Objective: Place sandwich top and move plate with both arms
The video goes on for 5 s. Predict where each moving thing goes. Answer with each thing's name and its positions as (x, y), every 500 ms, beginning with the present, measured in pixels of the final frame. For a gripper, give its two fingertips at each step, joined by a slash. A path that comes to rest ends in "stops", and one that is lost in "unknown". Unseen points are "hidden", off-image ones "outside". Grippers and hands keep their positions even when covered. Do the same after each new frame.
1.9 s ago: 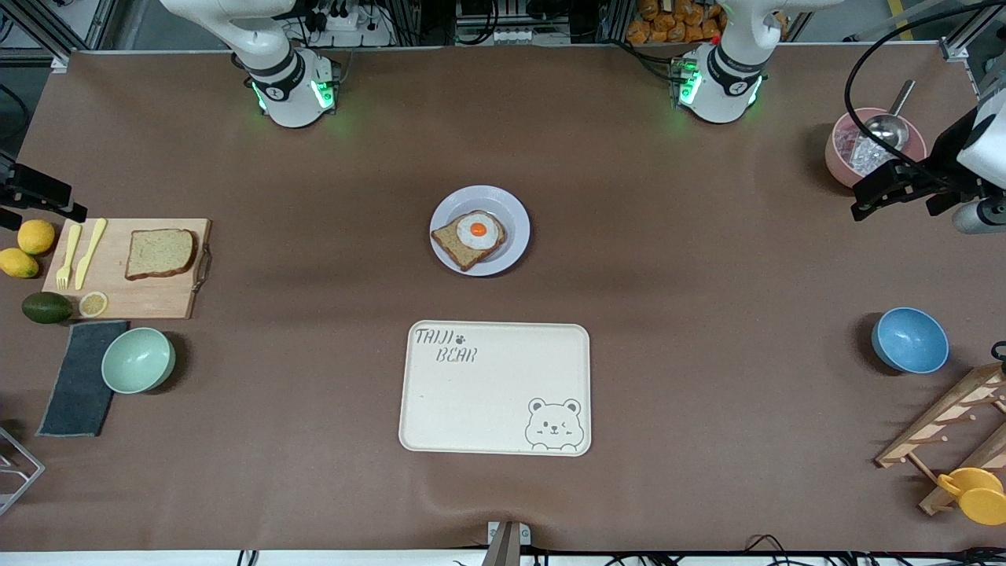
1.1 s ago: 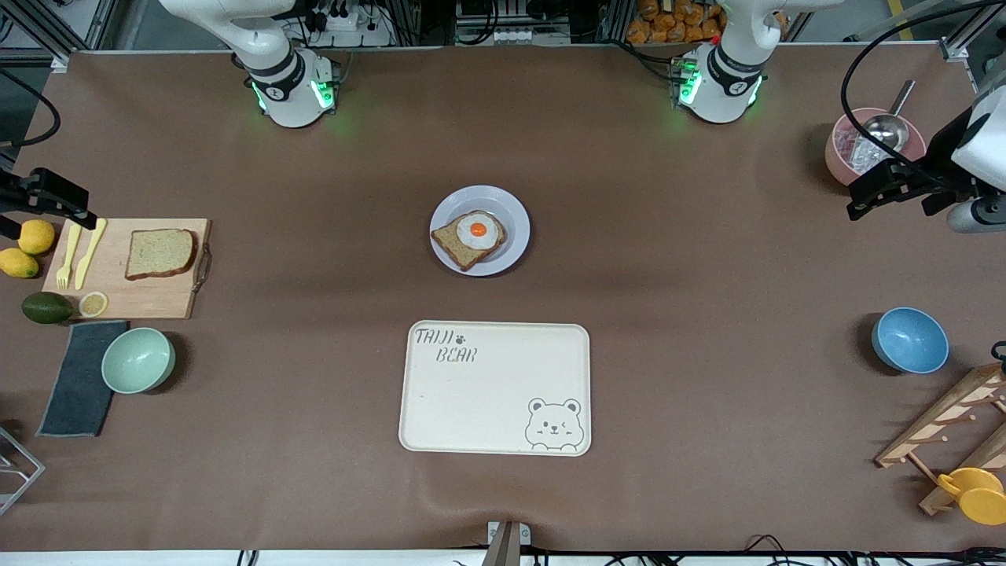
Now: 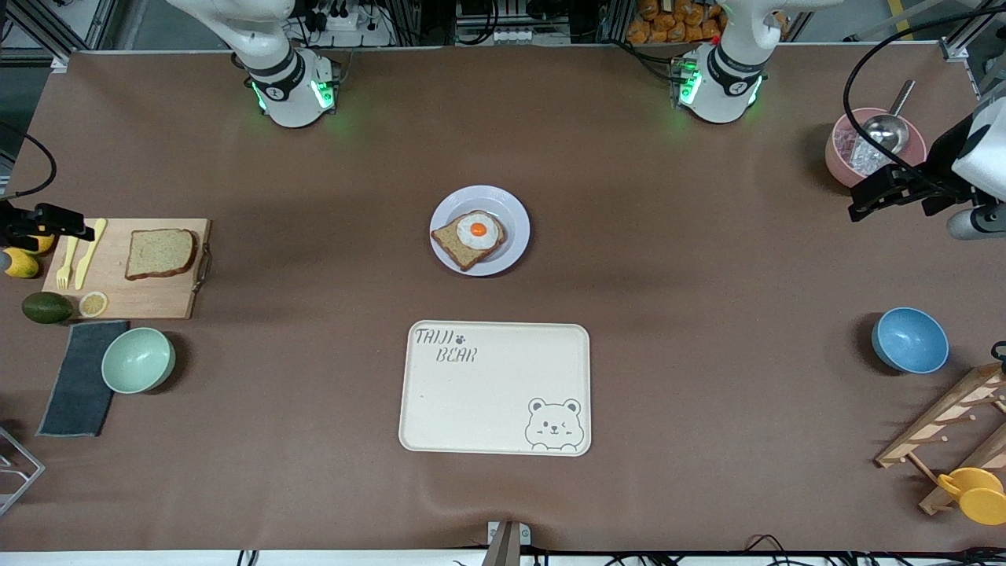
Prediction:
robot's right gripper: (40, 246)/(92, 237) (45, 260)/(89, 249) (87, 252)/(121, 245) (105, 255)/(134, 247) (100, 257)/(132, 247) (80, 244)/(109, 231) (96, 273)/(123, 262) (90, 262)/(112, 253) (114, 265)/(132, 258) (126, 262)/(134, 258) (132, 261)/(133, 261)

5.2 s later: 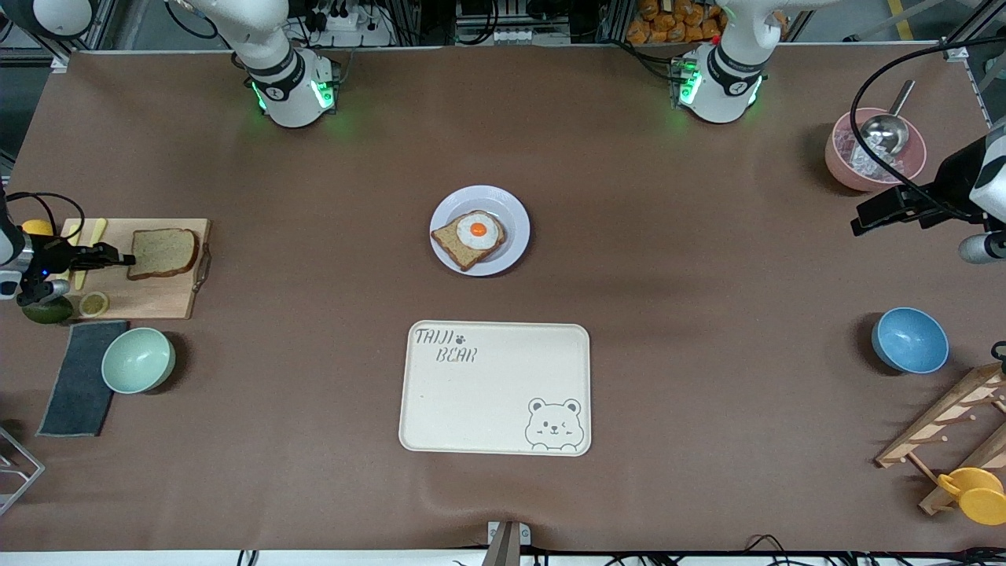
plain bread slice: (163, 253) (169, 250) (164, 257) (184, 259) (218, 257) (261, 255) (304, 252) (360, 249) (413, 250) (436, 242) (464, 230)
robot's right gripper: (133, 260)/(133, 260) (137, 256)/(137, 255) (117, 261)/(117, 261) (144, 260)/(144, 260) (175, 262)/(175, 262) (208, 256)/(209, 256) (263, 257)/(263, 257) (324, 252)/(324, 251) (382, 250)/(383, 250) (405, 241)/(405, 241) (443, 222)/(443, 222)

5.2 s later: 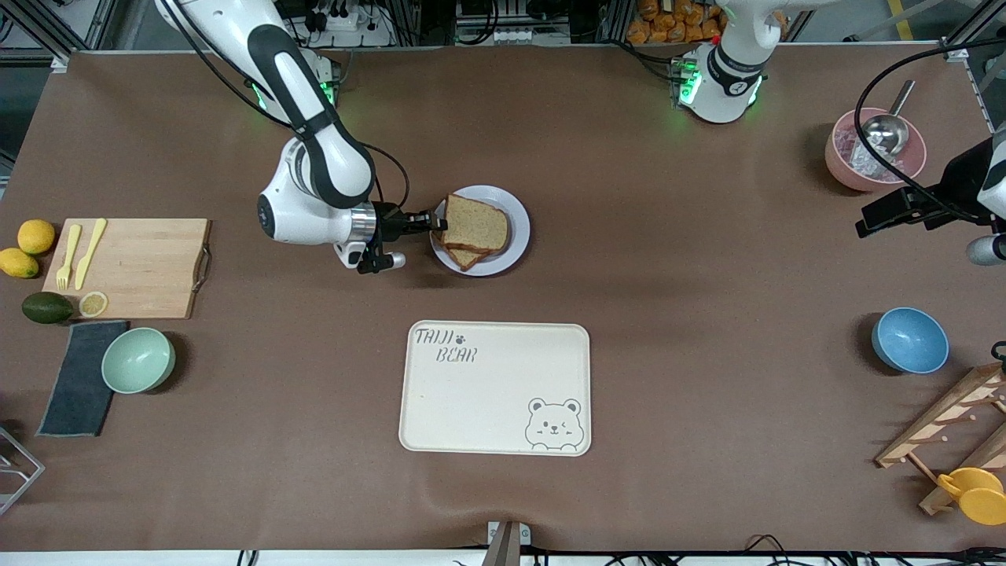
robot's left gripper: (860, 232)/(922, 225) (878, 244)/(937, 232) (792, 288)/(849, 284) (686, 286)/(739, 288) (583, 261)/(627, 265) (532, 237)/(571, 242) (518, 236)/(553, 239) (509, 227)/(544, 229) stops
robot's right gripper: (446, 223)/(447, 222) (438, 226)/(449, 223) (426, 227)/(451, 222) (422, 235)/(447, 233) (373, 250)/(399, 249) (281, 263)/(305, 264) (176, 262)/(208, 261) (87, 226)/(138, 218) (67, 192)/(126, 186) (68, 195)/(127, 194) (53, 196)/(116, 198)

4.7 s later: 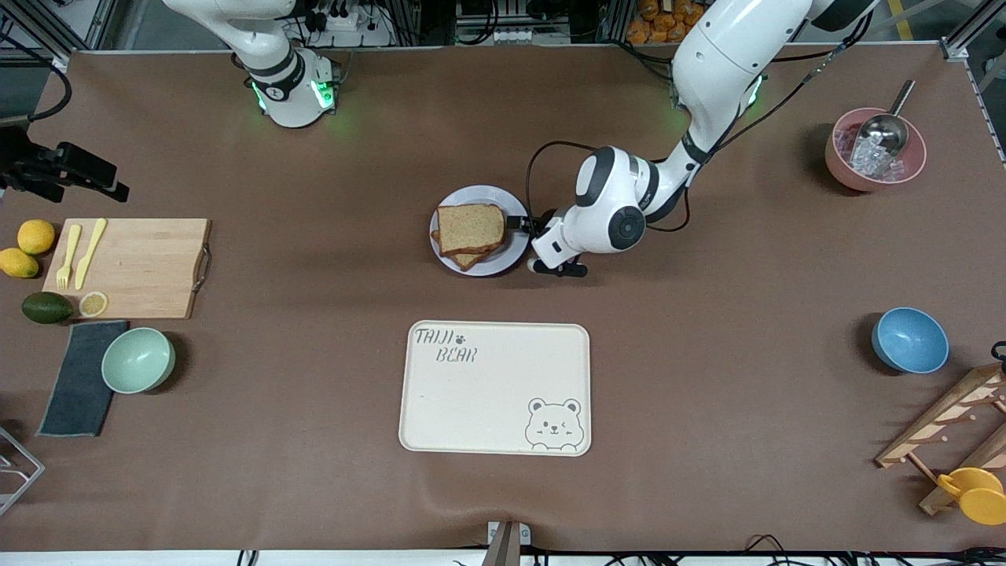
robot's left gripper: (510, 224)/(544, 229) (511, 221)/(545, 228) (512, 217)/(544, 225) (509, 215)/(541, 224) (504, 211)/(532, 225) (511, 214)/(536, 229) (510, 216)/(528, 228) (512, 217)/(516, 219) (509, 220)/(512, 222) (506, 230)/(509, 232) (503, 232)/(505, 233)

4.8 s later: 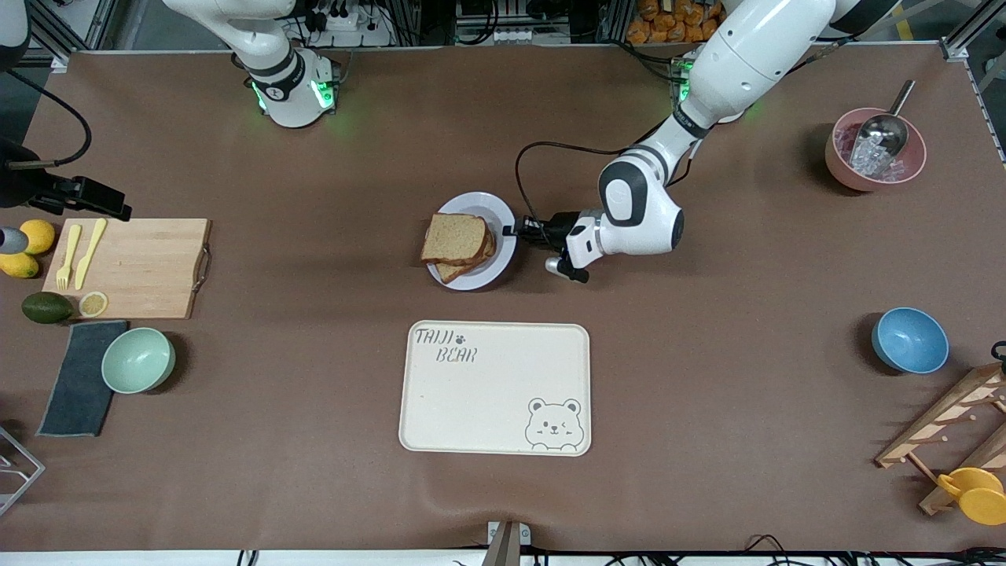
plain bread slice: (454, 239) (454, 243) (469, 276) (485, 309) (493, 332) (495, 350) (491, 367) (493, 377) stops
white round plate: (470, 241) (470, 245) (484, 275) (498, 306) (506, 330) (507, 348) (502, 363) (502, 375) stops
bread slice with fried egg: (457, 252) (457, 256) (471, 289) (485, 321) (493, 346) (495, 364) (491, 379) (493, 390) stops
robot's left gripper: (503, 231)/(506, 233) (502, 232)/(504, 233) (508, 242)/(509, 243) (527, 280)/(529, 281) (549, 314)/(550, 315) (542, 328)/(543, 328) (538, 342)/(539, 343) (541, 352)/(542, 353) (544, 359)/(552, 363) (560, 366)/(570, 373) (579, 341)/(595, 351)

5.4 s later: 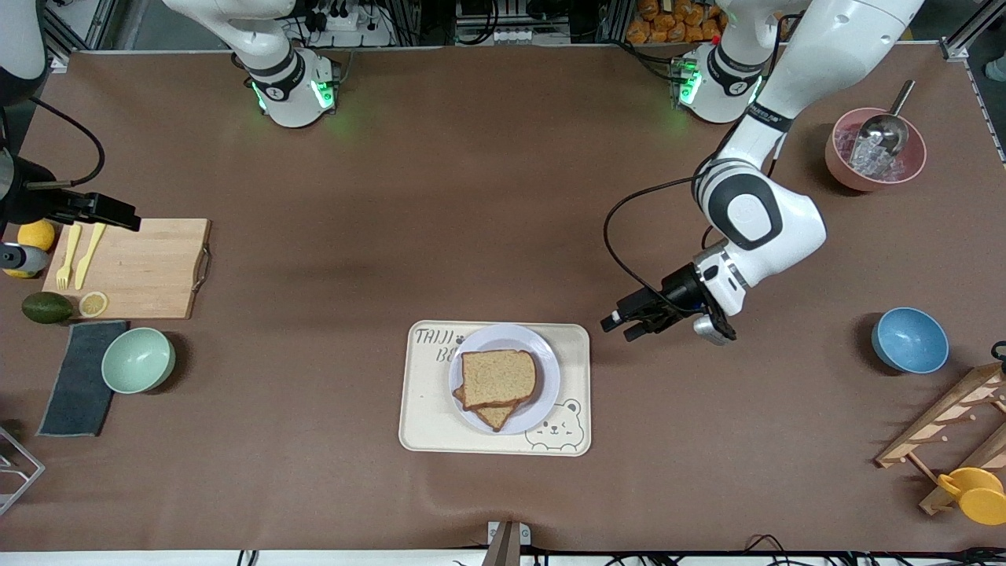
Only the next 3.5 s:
robot's left gripper: (604, 330)/(626, 338) (635, 338)/(662, 345) (682, 340)/(716, 348) (743, 327)/(783, 335) (809, 297)/(865, 299) (836, 233)/(900, 234) (807, 216)/(872, 215) (816, 216)/(882, 215)

